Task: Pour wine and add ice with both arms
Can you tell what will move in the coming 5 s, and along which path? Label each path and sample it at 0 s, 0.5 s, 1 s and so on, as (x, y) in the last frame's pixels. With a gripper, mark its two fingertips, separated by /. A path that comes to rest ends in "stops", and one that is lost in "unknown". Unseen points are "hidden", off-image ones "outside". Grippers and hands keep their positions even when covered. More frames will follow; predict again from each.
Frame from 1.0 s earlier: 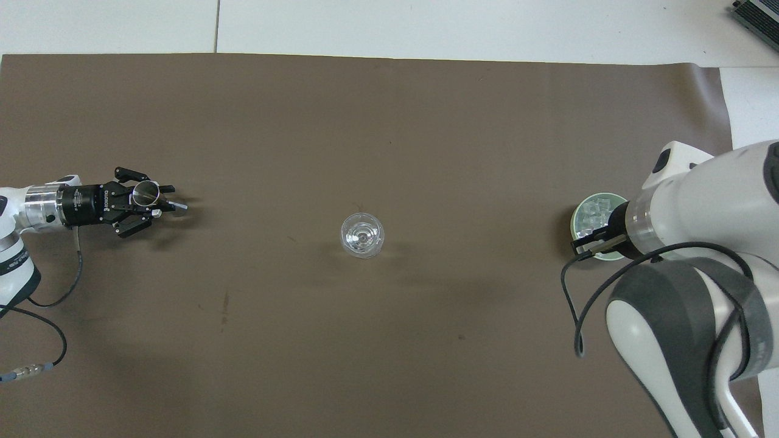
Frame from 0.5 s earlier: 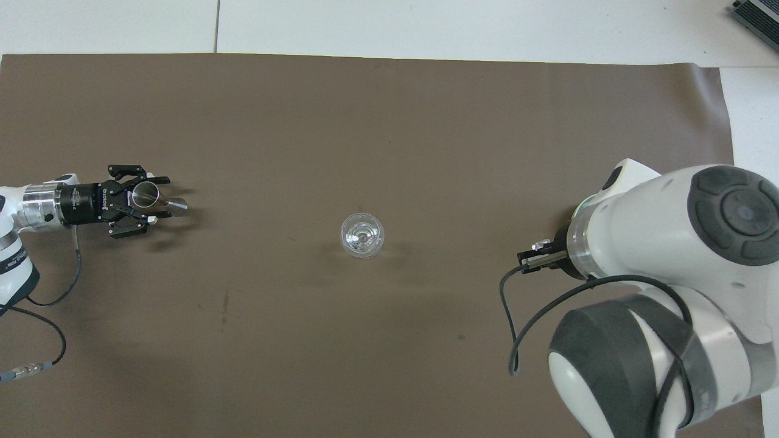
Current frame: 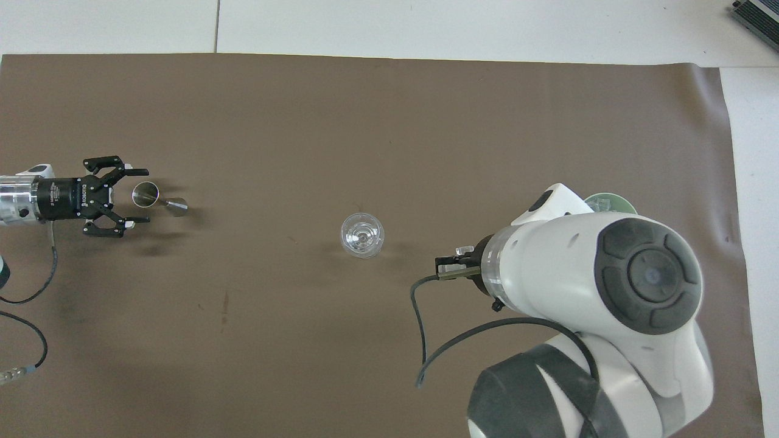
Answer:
clear ice cube: (464, 252) (413, 244) (391, 236) (361, 218) (361, 220) (362, 231) stops
robot's left gripper: (147, 173)/(149, 216) (126, 182)/(120, 228) (97, 177)/(81, 225) (109, 172)/(73, 216) (106, 183)/(53, 222) (106, 196)/(43, 218) (62, 204)/outside (26, 218)/outside (31, 218)/outside (29, 208)/outside (43, 194)/outside
robot's right gripper: (470, 262)/(457, 263) (408, 251)/(395, 250) (371, 237)/(358, 236) (365, 224)/(353, 223) (366, 223)/(353, 224) (372, 224)/(347, 224) (392, 218)/(340, 218) (482, 188)/(427, 184) (537, 184)/(478, 174) (632, 190)/(567, 173) (746, 217)/(675, 205)

